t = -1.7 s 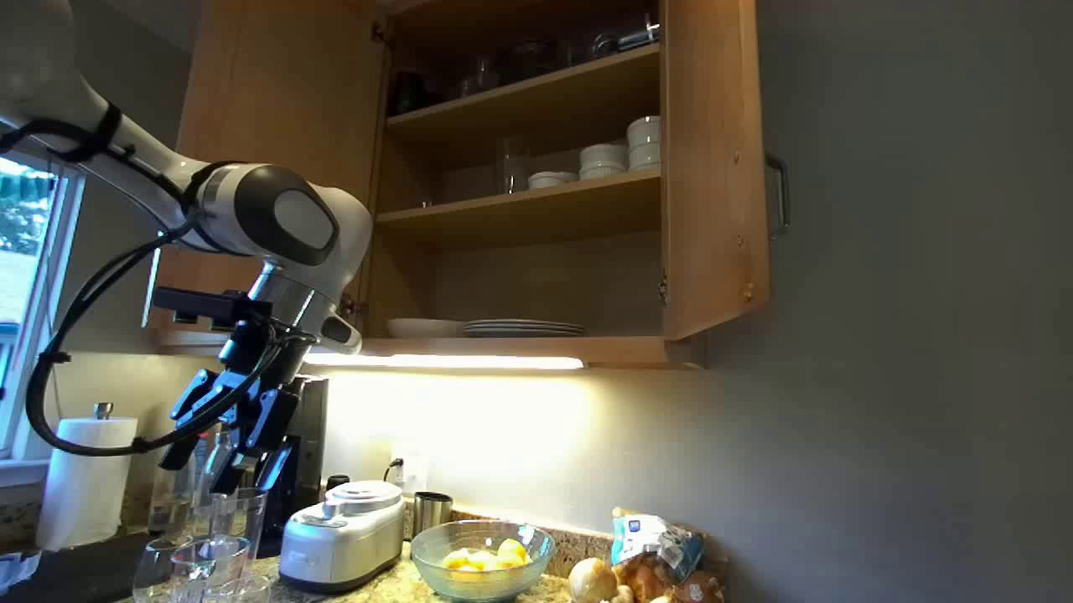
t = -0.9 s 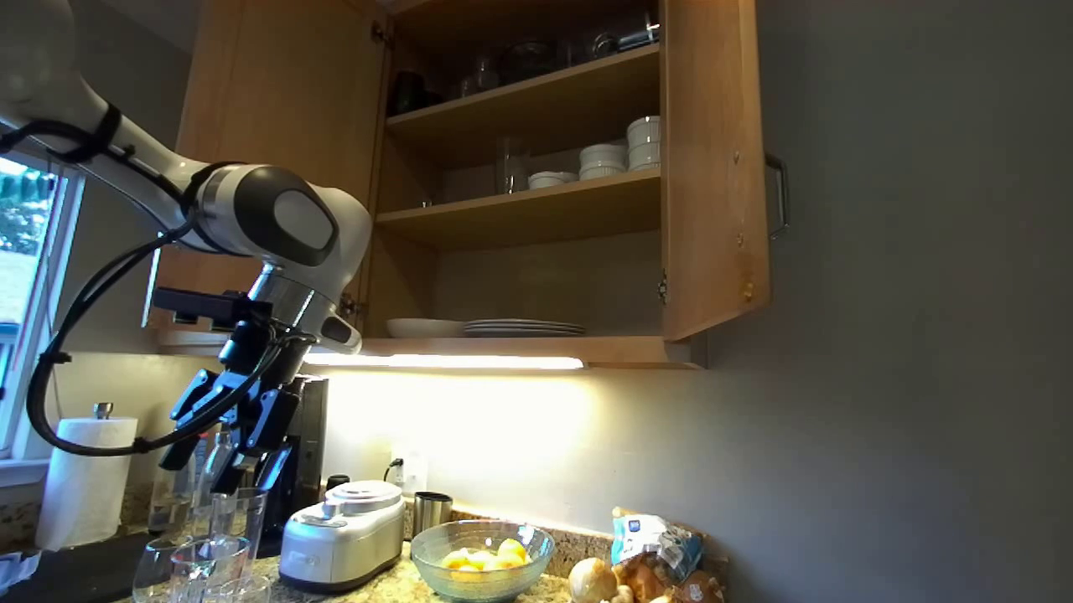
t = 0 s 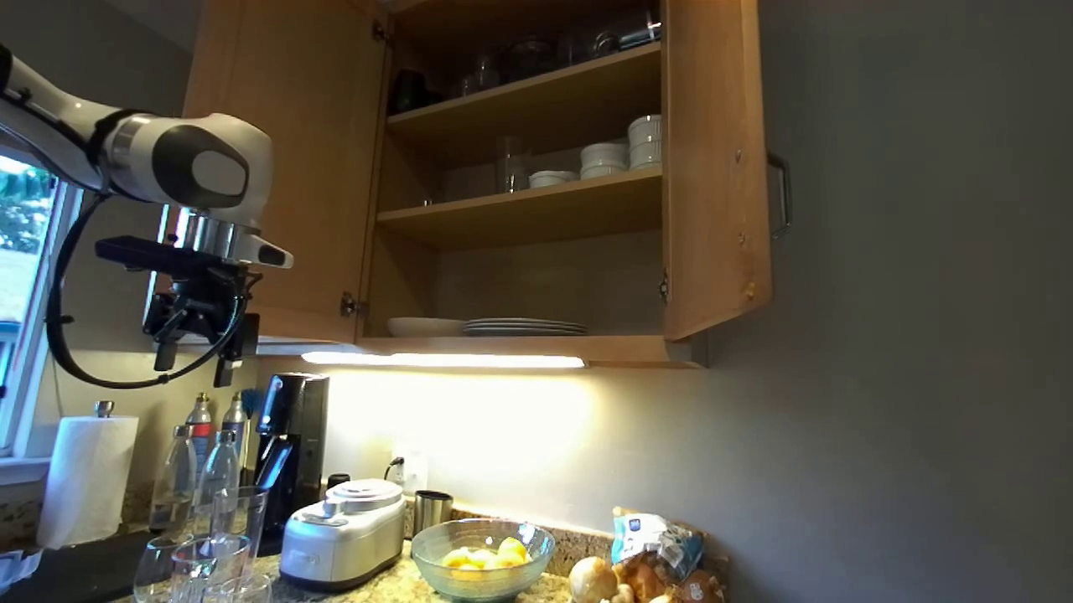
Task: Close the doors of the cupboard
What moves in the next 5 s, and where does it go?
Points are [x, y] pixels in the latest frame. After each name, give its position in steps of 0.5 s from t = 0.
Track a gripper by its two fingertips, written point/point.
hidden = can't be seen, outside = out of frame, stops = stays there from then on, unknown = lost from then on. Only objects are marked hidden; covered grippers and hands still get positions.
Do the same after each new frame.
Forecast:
gripper: [222, 387]/[167, 372] [204, 361]/[148, 347] [166, 337]/[111, 314] [163, 315]/[109, 293] [186, 306]/[133, 288] [193, 307]/[142, 291] [191, 308]/[141, 291] [190, 308]/[140, 291] [173, 288]/[119, 274] [202, 289]/[153, 285] [209, 293]/[163, 289]

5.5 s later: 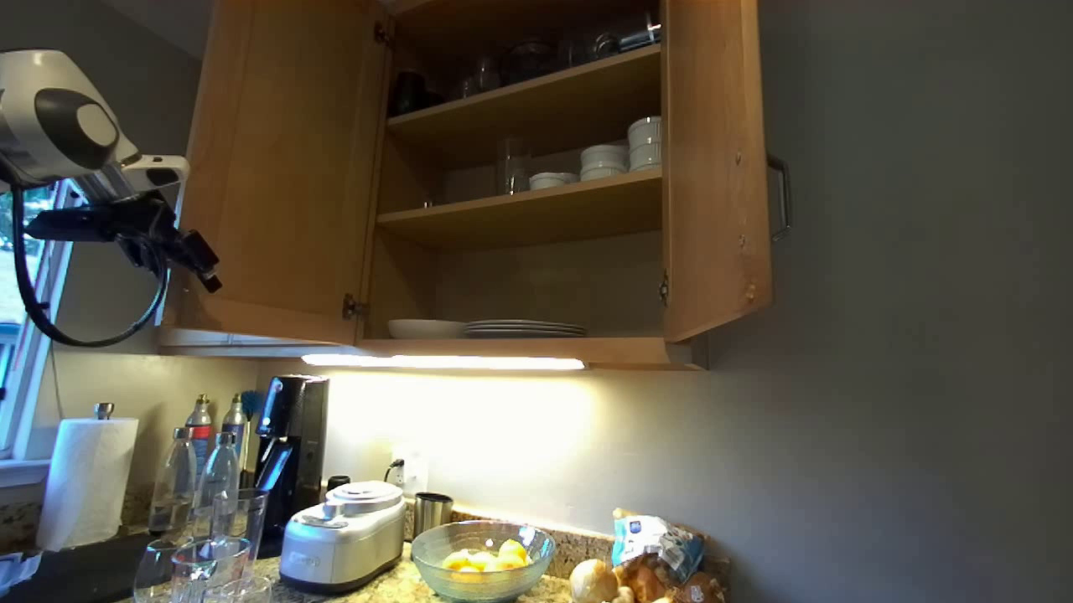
wooden cupboard door with metal handle: [282, 164] [314, 162] [341, 163] [353, 164] [354, 164] [354, 164] [371, 166] [404, 169] [421, 172] stops
gripper: [216, 286]/[177, 283] [270, 270]/[243, 269] [321, 276]/[304, 272] [323, 290]/[312, 289] [245, 318]/[224, 314] [283, 319]/[268, 313] [335, 319]/[332, 318] [391, 319]/[391, 318] [383, 325]/[377, 320] [306, 353]/[292, 335] [276, 373]/[260, 352]

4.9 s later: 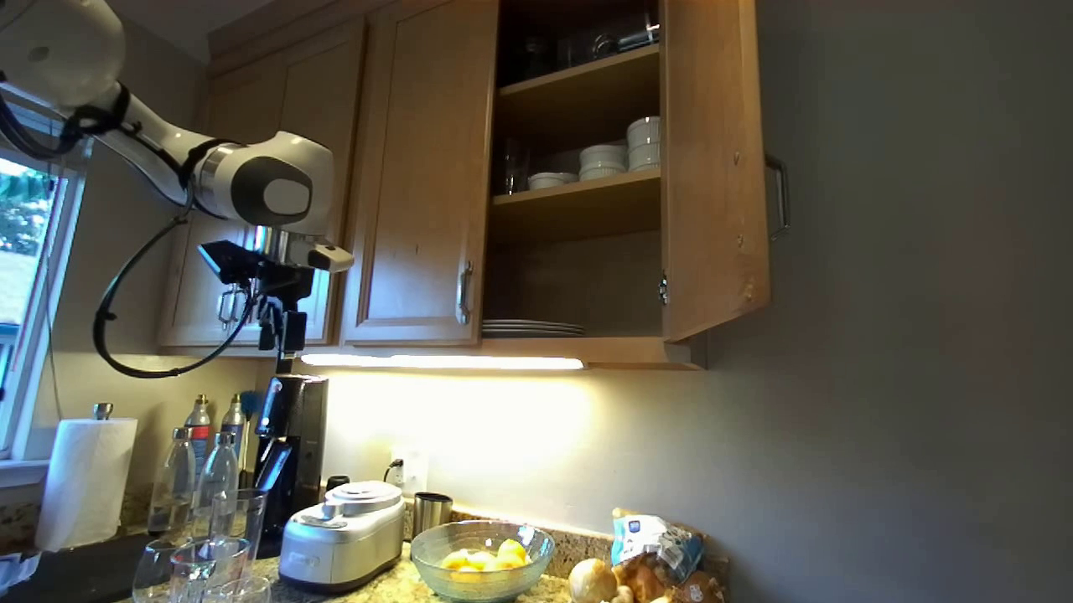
gripper: [284, 371]/[268, 350] [276, 376]/[260, 355] [289, 377]/[273, 357] [345, 359]/[314, 348] [428, 337]/[380, 335] [439, 336]/[390, 334] [478, 325]/[421, 331] [585, 263]/[515, 288] [663, 201]/[581, 241] [707, 185]/[618, 232] [752, 206]/[661, 252]

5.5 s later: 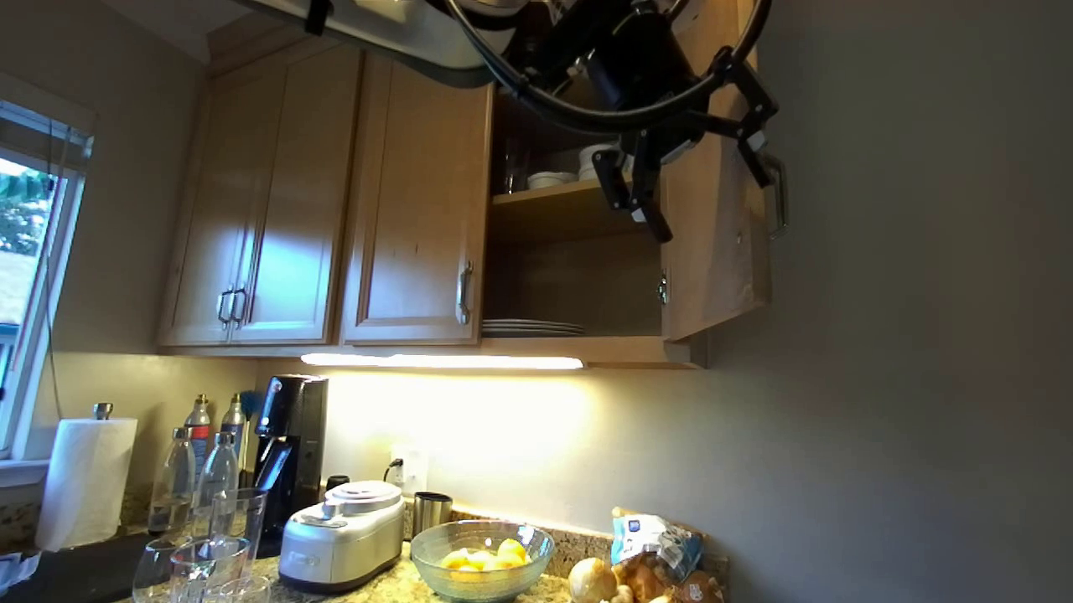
wooden cupboard door with metal handle: [716, 162] [716, 162] [716, 162] [716, 162] [716, 162] [713, 162] [700, 162] [681, 162] [630, 161] [601, 163] [574, 165]
gripper: [767, 184]/[674, 237] [805, 177]/[700, 236] [803, 180]/[699, 238] [870, 126]/[747, 202] [902, 146]/[768, 209] [857, 192]/[739, 231] [819, 207]/[709, 234] [800, 209]/[697, 231] [683, 215]/[596, 224] [532, 243]/[467, 247] [522, 259]/[462, 267]

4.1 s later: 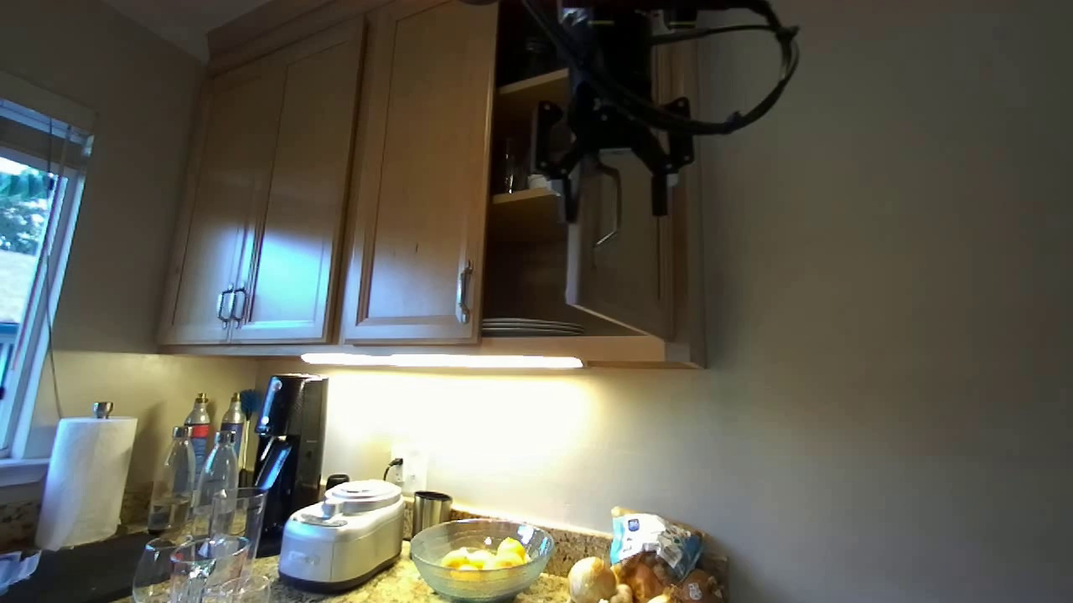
wooden cupboard door with metal handle: [624, 161] [597, 163] [570, 166] [567, 166] [569, 167] [571, 168] [572, 168] stops
gripper: [659, 217]/[575, 225] [523, 247]/[459, 250] [528, 260]/[467, 269] [576, 280]/[502, 295] [557, 333]/[480, 346] [536, 337]/[468, 348] [542, 336]/[475, 347] [572, 350]/[511, 346] [572, 309]/[512, 303] [544, 313]/[487, 307] [501, 382]/[444, 372]

